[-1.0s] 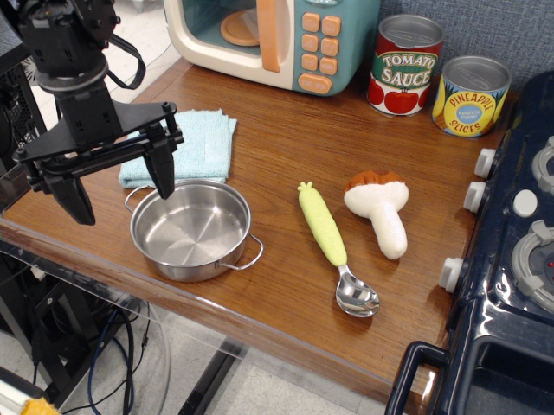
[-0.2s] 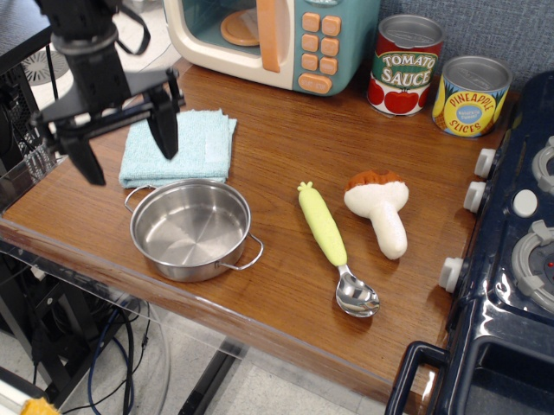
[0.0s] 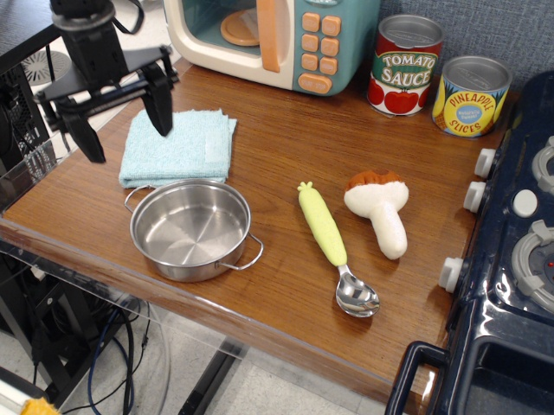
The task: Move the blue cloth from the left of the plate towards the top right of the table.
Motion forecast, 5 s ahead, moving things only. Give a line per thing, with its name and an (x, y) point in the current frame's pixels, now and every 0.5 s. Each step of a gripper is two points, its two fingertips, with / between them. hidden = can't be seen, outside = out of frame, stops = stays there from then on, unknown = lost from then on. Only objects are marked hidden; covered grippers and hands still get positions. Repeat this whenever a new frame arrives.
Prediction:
light blue folded cloth: (178, 149) (178, 149) (178, 149) (203, 147) (268, 150) (347, 160) (398, 167) (407, 171) (412, 173) stops
plush toy mushroom: (380, 207) (380, 207) (380, 207) (380, 207) (380, 207) (381, 209) (383, 211) (387, 216) stops
black robot gripper: (99, 163)/(165, 135) (108, 149)/(164, 126) (135, 159)/(184, 140) (162, 158)/(208, 139) (229, 159)/(274, 143) (306, 164)/(355, 152) (357, 168)/(408, 159) (365, 172)/(418, 163) (372, 156)/(428, 147) (369, 129)/(431, 115) (349, 119)/(412, 104)

